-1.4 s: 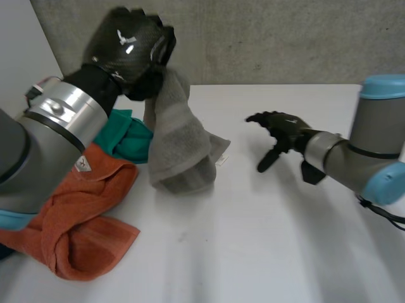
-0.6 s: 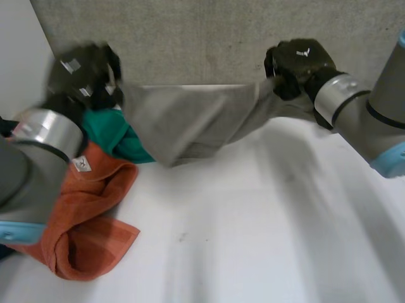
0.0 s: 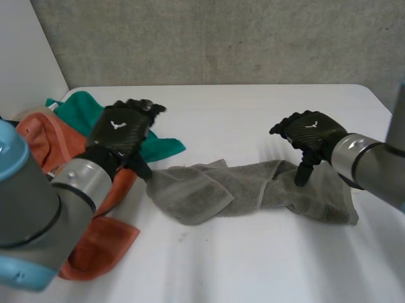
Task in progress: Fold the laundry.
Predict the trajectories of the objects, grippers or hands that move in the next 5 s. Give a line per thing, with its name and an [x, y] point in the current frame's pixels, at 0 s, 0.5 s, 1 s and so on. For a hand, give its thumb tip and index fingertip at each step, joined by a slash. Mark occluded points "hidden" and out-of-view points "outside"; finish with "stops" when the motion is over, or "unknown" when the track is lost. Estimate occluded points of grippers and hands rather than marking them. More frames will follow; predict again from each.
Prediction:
gray towel: [252, 191] [248, 186] [244, 181] [240, 177] [238, 176] [241, 180] [244, 182] [244, 182] [244, 182] [237, 175] [220, 153]
left robot hand: [149, 176]/[165, 109] [149, 156]/[162, 107] [150, 135]/[159, 105] [150, 123]/[155, 107] [145, 144]/[147, 128] [149, 179]/[158, 136] [151, 184]/[160, 144] [162, 188]/[168, 150] [153, 169]/[156, 157] [145, 121]/[149, 110] [153, 28]/[168, 15]
right robot hand: [299, 184]/[270, 132] [288, 180]/[267, 141] [278, 176]/[264, 151] [272, 177]/[264, 163] [285, 197]/[274, 183] [304, 195]/[280, 157] [320, 195]/[288, 142] [326, 199]/[297, 146] [326, 201]/[298, 147] [330, 156]/[306, 104] [263, 149]/[244, 104]

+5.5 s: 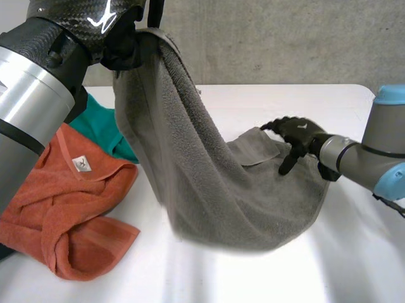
gray towel: [213, 159] [206, 138] [213, 82] [220, 27] [234, 123] [242, 151] [231, 121] [230, 65] [233, 20] [242, 137] [261, 186]
left robot hand: [152, 42]/[154, 28] [153, 17]/[156, 1] outside outside [151, 150]/[154, 140] [147, 155]/[150, 145] [103, 97]/[104, 83] outside [108, 16]/[108, 3] [131, 159]/[138, 147] [152, 167]/[166, 149]
right robot hand: [282, 172]/[261, 128] [258, 145]/[252, 133] outside outside [327, 162]/[318, 148] [342, 162]/[336, 151] outside outside [389, 19]/[389, 6] [379, 160]/[369, 150] [388, 182]/[371, 164]

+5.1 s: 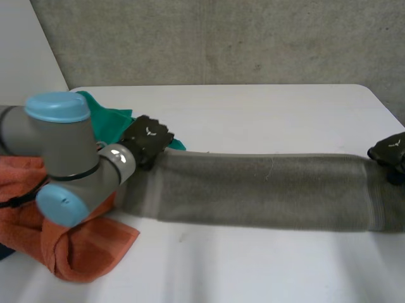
gray towel: [266, 191] [265, 187] [273, 187] [288, 188] [270, 186] [256, 188] [242, 189] [228, 191] [216, 192] [215, 191] [231, 179]
left robot hand: [156, 160]/[171, 140] [154, 155]/[176, 111] [151, 159]/[174, 103] [147, 169]/[167, 108] [145, 176]/[164, 112] [157, 182]/[176, 114] [170, 191]/[186, 126] [184, 203]/[194, 146] [199, 213]/[211, 158] [214, 211]/[258, 143] [223, 208]/[285, 130]
right robot hand: [390, 179]/[373, 159] [397, 183]/[379, 140] [385, 173]/[369, 131] [360, 153]/[349, 130] [286, 161]/[271, 143] [307, 176]/[299, 160] [299, 188]/[291, 165] [270, 198]/[259, 161] [247, 209]/[235, 160] [245, 221]/[241, 167] [259, 207]/[261, 158]

